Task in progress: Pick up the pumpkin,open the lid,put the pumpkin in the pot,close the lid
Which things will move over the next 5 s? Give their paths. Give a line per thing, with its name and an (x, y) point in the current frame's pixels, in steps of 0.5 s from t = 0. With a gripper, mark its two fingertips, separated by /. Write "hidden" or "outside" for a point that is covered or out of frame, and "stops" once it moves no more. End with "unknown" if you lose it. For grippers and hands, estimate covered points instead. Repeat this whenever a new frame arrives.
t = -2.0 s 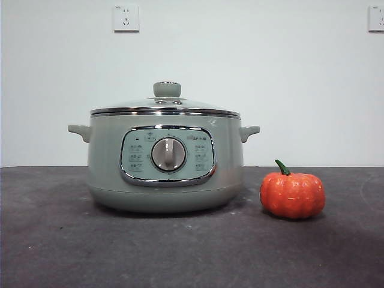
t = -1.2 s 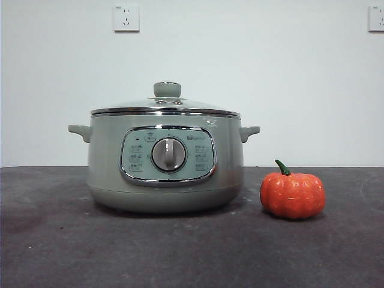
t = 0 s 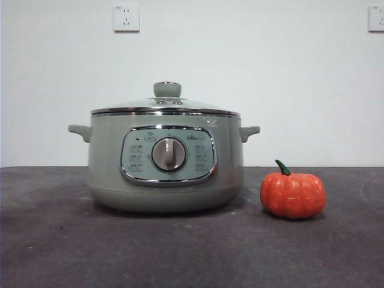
orange pumpkin: (293, 194) (293, 194) (293, 194) (298, 180) (319, 83) (359, 1) (368, 1) (368, 1) (353, 3) (323, 8) (206, 64)
glass pot lid with green knob: (166, 103) (166, 103) (166, 103) (166, 103) (166, 103) (166, 103) (166, 103) (166, 103) (147, 69) (114, 11) hidden
left gripper: outside outside outside outside outside (117, 33)/(148, 15) (153, 93)/(188, 81) (158, 97)/(183, 92) outside outside outside
right gripper: outside (299, 94)/(347, 114) (269, 178)/(316, 178) (275, 189)/(327, 181) (286, 103)/(344, 103) outside outside outside outside (298, 1)/(356, 16) (184, 62)/(231, 72)

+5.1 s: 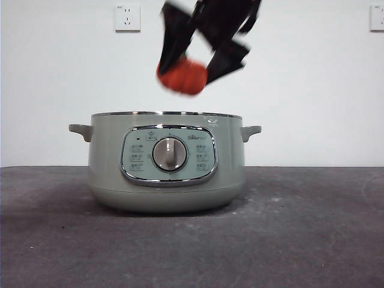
glass pot lid with green knob: hidden hidden hidden (94, 10) (141, 56) (158, 88) (162, 97) (165, 100) stops
left gripper: outside outside outside outside (130, 39)/(158, 36) (148, 78)/(173, 75) (153, 88)/(178, 85) (156, 93)/(181, 90) (158, 97)/(183, 94) (148, 81)/(179, 72) (137, 63)/(174, 49)
right gripper: (161, 75)/(205, 84) (154, 162)/(197, 163) (149, 148)/(202, 154) outside outside outside outside outside outside outside outside

